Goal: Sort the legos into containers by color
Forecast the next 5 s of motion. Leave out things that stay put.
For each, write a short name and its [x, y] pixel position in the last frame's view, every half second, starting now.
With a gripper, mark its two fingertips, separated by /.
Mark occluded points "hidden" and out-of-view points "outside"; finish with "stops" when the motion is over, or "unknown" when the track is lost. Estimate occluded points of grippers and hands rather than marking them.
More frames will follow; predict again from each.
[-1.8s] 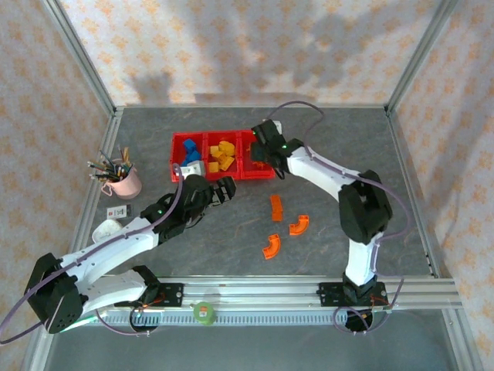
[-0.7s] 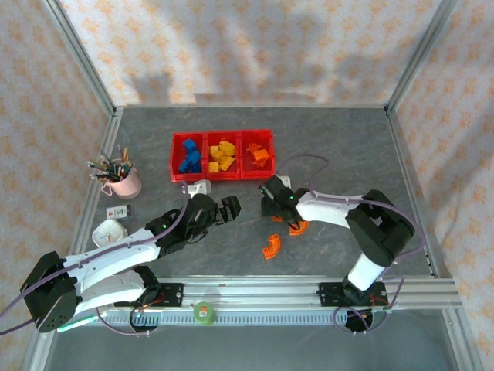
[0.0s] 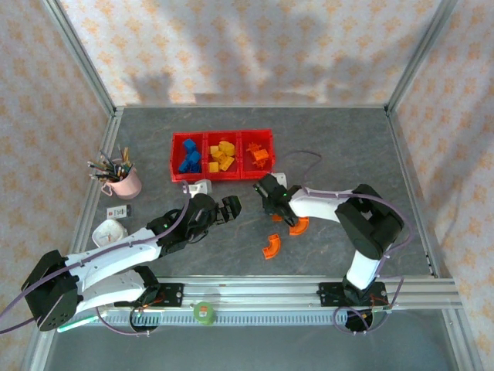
orange curved lego piece: [299, 226] [299, 226] [299, 226] [299, 226] [299, 226] [299, 226] [299, 226] [300, 226] [296, 216] [281, 190] [263, 161]
robot's left gripper: [210, 204]/[234, 196] [204, 192]/[227, 183] [195, 182]/[218, 171] [196, 182]/[220, 172] [205, 187]/[229, 179] [219, 206]/[244, 201] [224, 209]/[248, 205] [225, 210]/[249, 205] [225, 208]/[250, 204] [213, 192]/[238, 185] [195, 181]/[219, 171]
robot's right gripper: [272, 202]/[279, 202] [259, 172]/[266, 172] [252, 141]/[261, 142] [254, 150]/[268, 152] [277, 166]/[296, 170] [296, 199]/[319, 207] [297, 215]/[316, 222] [301, 216]/[314, 220] [302, 214]/[310, 216] [282, 169]/[289, 170] [262, 144]/[269, 145]

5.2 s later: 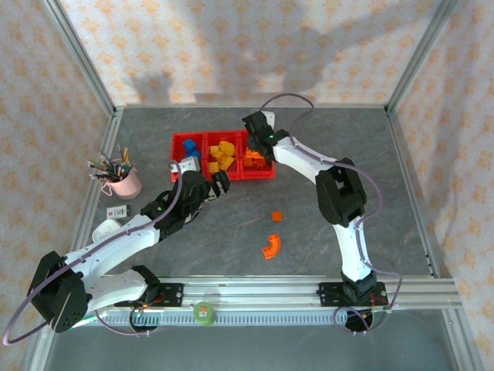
small orange square lego brick: [277, 216] [277, 216] [277, 216] hidden hidden hidden hidden hidden hidden [262, 162] [262, 162]
robot's left gripper: [194, 181]/[219, 171] [195, 180]/[219, 170] [207, 198]/[231, 191] [208, 210]/[232, 202] [207, 209]/[230, 202] [206, 208]/[229, 201] [194, 187]/[218, 178] [194, 184]/[218, 175] [195, 189]/[219, 180] [204, 205]/[227, 198] [203, 206]/[226, 199]
robot's right gripper: [257, 139]/[265, 140] [259, 146]/[277, 147] [270, 185]/[292, 186] [270, 209]/[290, 209] [273, 215]/[284, 215] [273, 211]/[280, 211] [260, 159]/[267, 160] [254, 145]/[267, 145] [262, 181]/[281, 182] [264, 226]/[285, 226] [269, 233]/[279, 232]

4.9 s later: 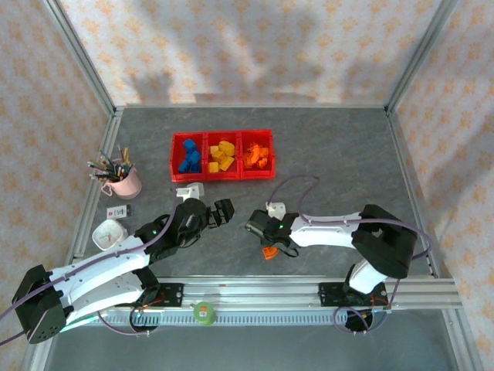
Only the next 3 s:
orange curved lego piece: [272, 247] [269, 244] [263, 194] [256, 153] [249, 149] stops
robot's left gripper: [203, 206]/[226, 199] [201, 205]/[225, 197] [190, 192]/[214, 182] [188, 185]/[211, 174] [182, 181]/[205, 169] [129, 179]/[154, 164] [134, 181]/[160, 172]
robot's right gripper: [267, 233]/[280, 232] [267, 228]/[275, 228] [264, 174]/[273, 174] [258, 135]/[266, 136] [250, 132]/[275, 133] [346, 156]/[371, 171] [342, 173]/[366, 183]

